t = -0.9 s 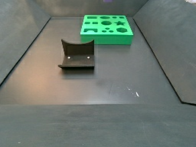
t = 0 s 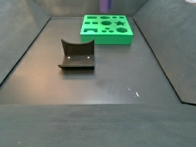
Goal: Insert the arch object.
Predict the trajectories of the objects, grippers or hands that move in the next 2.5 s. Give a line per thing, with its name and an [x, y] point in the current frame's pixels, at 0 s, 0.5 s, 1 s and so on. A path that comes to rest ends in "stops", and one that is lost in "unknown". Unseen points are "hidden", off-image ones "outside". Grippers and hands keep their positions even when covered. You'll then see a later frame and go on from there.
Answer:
purple arch peg: [106, 6] [98, 7] [92, 8] [92, 10] [89, 14] [89, 15]

